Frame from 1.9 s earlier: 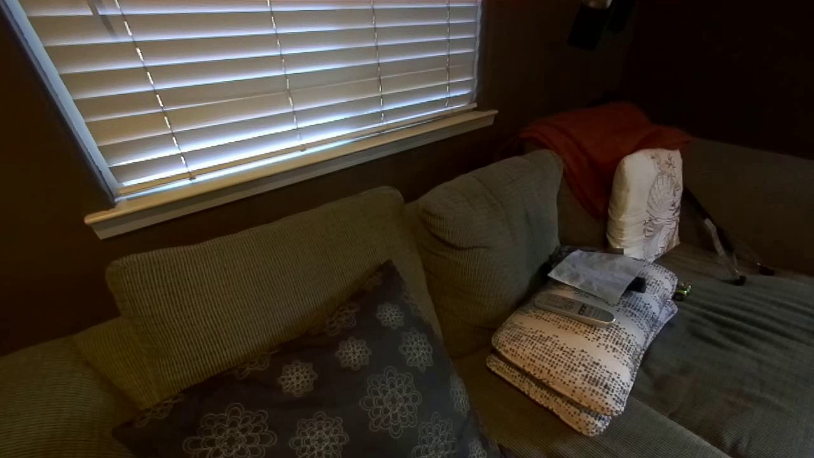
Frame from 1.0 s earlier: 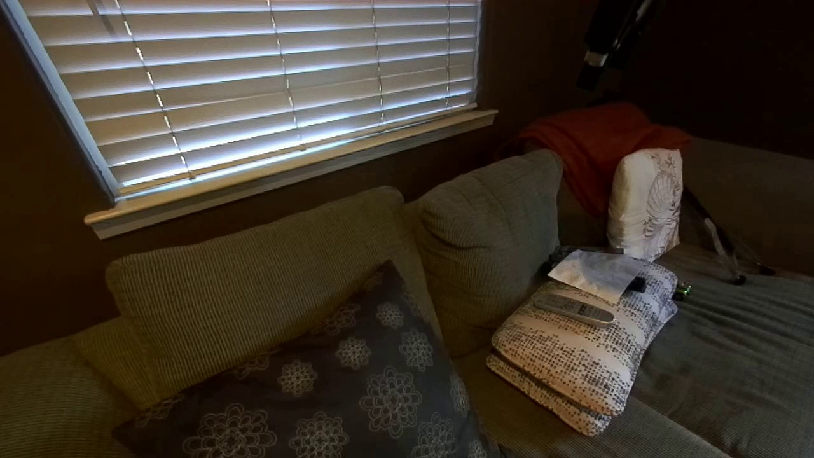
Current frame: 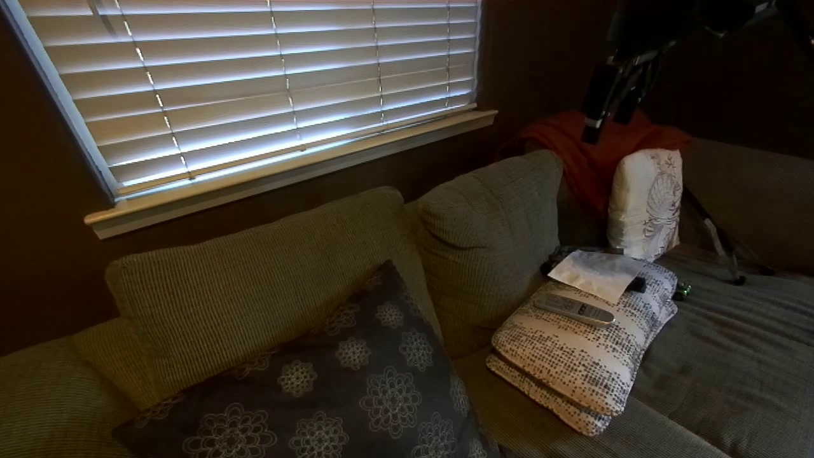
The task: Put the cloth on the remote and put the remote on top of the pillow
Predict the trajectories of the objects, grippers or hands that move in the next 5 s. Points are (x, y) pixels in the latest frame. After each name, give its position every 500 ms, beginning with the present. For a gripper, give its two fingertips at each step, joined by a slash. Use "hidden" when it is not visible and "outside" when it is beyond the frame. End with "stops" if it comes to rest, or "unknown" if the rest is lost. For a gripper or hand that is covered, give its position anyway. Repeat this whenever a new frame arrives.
gripper: (620, 122)/(590, 140) (625, 160)/(594, 177) (611, 208)/(580, 225) (595, 224)/(568, 242) (588, 230)/(561, 246) (595, 233)/(566, 250) (598, 242)/(570, 260) (595, 250)/(568, 269) (577, 254)/(551, 274) (571, 252)/(545, 273) (569, 261)/(544, 282)

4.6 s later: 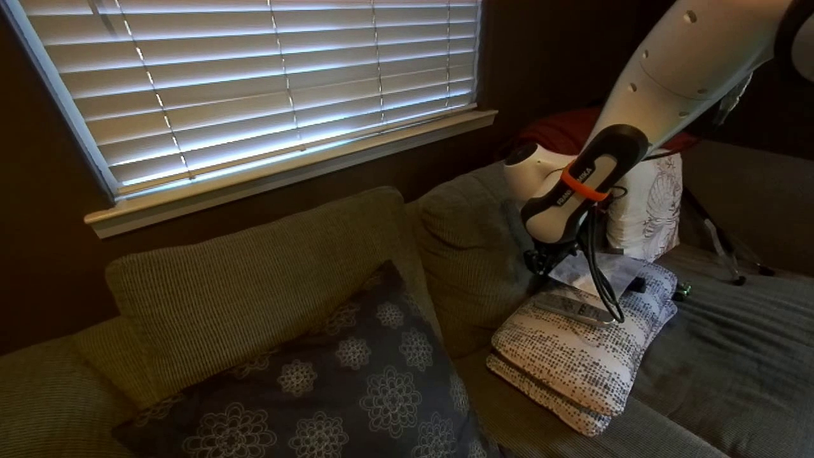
white cloth: (595, 275) (595, 275) (595, 275) (592, 275) (591, 276) (600, 284) (607, 293) (605, 306) (596, 307) (590, 311) (588, 312)
gripper: (572, 254)/(546, 275) (567, 261)/(543, 282) (565, 264)/(544, 283) (562, 270)/(553, 277) (558, 272)/(558, 272) (560, 272)/(560, 272) (566, 286)/(566, 286) (566, 290)/(566, 290) (556, 289)/(556, 289) (552, 291)/(551, 291) (560, 287)/(543, 294)

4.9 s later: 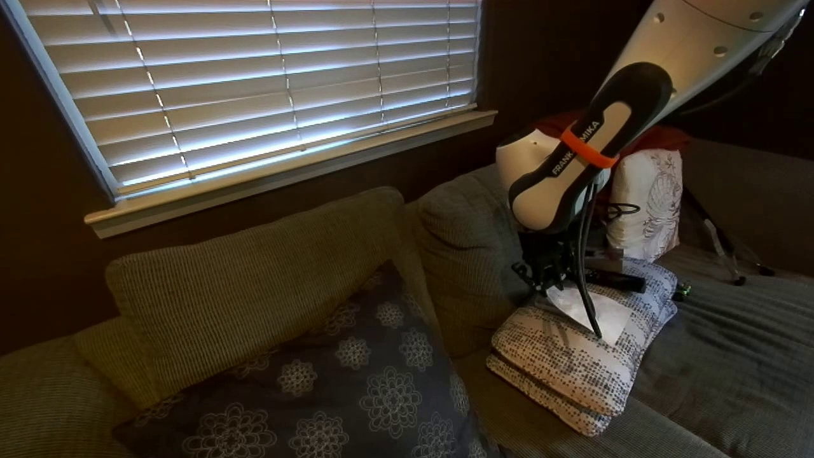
white cloth: (589, 312) (582, 316) (581, 317) (581, 317) (581, 317) (581, 317) (581, 317) (582, 316) (582, 316) (573, 290) (562, 260)
gray remote control: (574, 308) (574, 308) (574, 308) (574, 308) (574, 308) (574, 308) (574, 308) (573, 308) (572, 309) (564, 283) (553, 253)
gripper: (559, 287)/(545, 294) (567, 281)/(535, 296) (576, 279)/(550, 302) (571, 285)/(553, 311) (579, 293)/(563, 318) (579, 299)/(564, 325) (582, 301)/(566, 326) (579, 310)/(570, 324) (578, 307)/(569, 321) (574, 285)/(565, 299) (565, 249)/(554, 263)

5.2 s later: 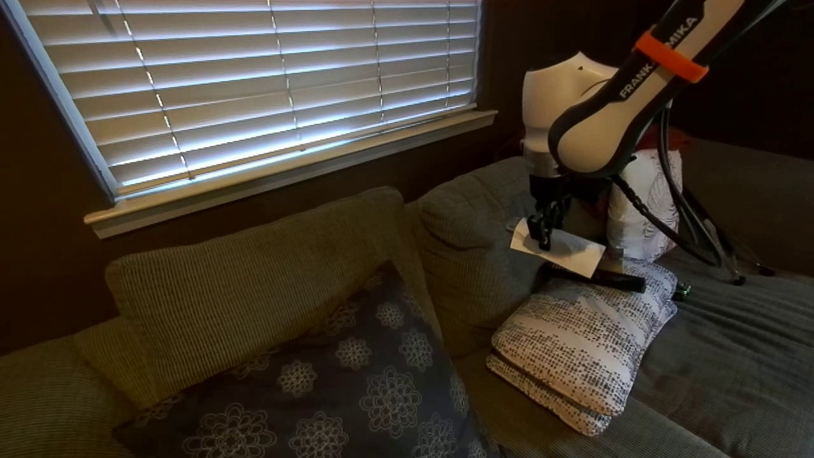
white cloth: (557, 248) (535, 201) (516, 156) (511, 152) (504, 157) (483, 161) (473, 162) (476, 168) (476, 173) (474, 176) (472, 179)
gray remote control: (549, 240) (529, 194) (511, 150) (506, 146) (498, 151) hidden hidden hidden hidden hidden hidden
gripper: (556, 233)/(545, 247) (533, 182)/(520, 194) (518, 138)/(503, 149) (515, 139)/(500, 149) (510, 143)/(494, 153) (487, 145)/(472, 155) (479, 149)/(464, 158) (484, 152)/(469, 161) (483, 164)/(467, 171) (477, 167)/(461, 173) (475, 172)/(459, 178)

